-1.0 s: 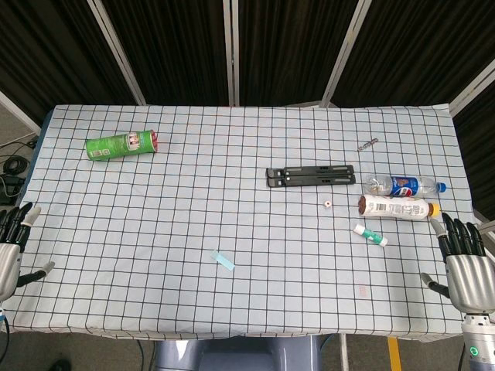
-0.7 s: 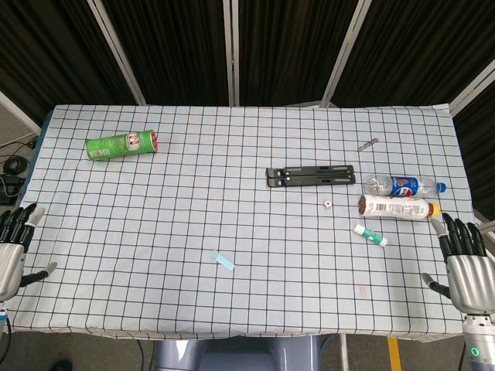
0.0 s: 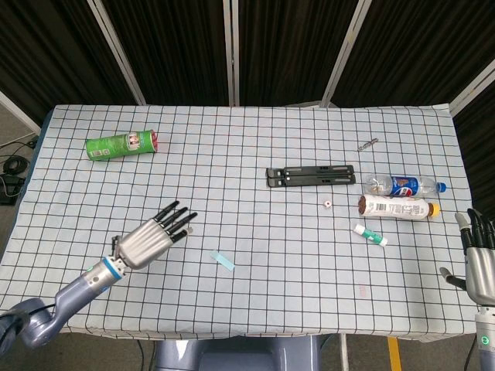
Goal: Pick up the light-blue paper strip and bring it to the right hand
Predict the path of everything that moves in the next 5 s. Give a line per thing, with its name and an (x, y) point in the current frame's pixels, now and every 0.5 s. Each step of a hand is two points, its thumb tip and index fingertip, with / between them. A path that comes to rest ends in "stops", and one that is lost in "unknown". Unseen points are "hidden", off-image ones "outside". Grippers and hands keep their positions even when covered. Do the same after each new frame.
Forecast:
light-blue paper strip: (223, 260) (223, 260) (223, 260) (223, 260) (223, 260) (223, 259) (223, 257) (221, 241) (220, 220) (239, 219) (260, 212)
left hand: (170, 249)/(192, 230) (202, 257)/(212, 248) (210, 259)/(218, 252) (215, 259)/(221, 254) (216, 258)/(220, 255) (217, 258)/(220, 255) (216, 257)/(219, 254) (213, 243)/(217, 240) (211, 222)/(213, 218) (230, 221)/(232, 217) (250, 215)/(252, 211)
right hand: (441, 269)/(456, 214) (450, 268)/(469, 214) (450, 268)/(469, 214) (453, 269)/(472, 213) (453, 269)/(473, 213) (453, 269)/(473, 213) (453, 269)/(473, 213) (436, 269)/(452, 213) (369, 246)/(370, 201) (321, 230)/(320, 199) (288, 225)/(287, 201)

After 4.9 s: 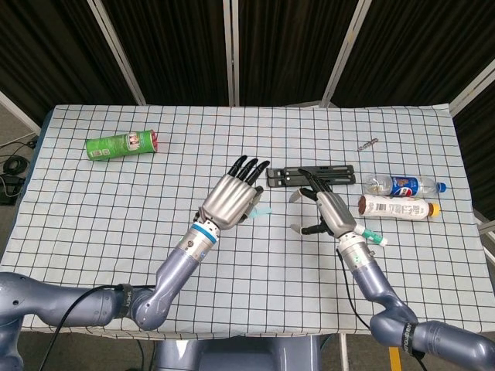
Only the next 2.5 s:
light-blue paper strip: (258, 213) (268, 209) (273, 209) (275, 209) (275, 209) (242, 183)
left hand: (247, 216)/(250, 212) (258, 213)/(261, 209) (265, 213)/(268, 209) (267, 213)/(269, 209) (268, 212)/(270, 209) (236, 190)/(238, 185)
right hand: (291, 226)/(290, 201) (277, 223)/(277, 203) (279, 216)/(279, 206) (280, 215)/(281, 210) (282, 215)/(283, 211) (301, 224)/(301, 220)

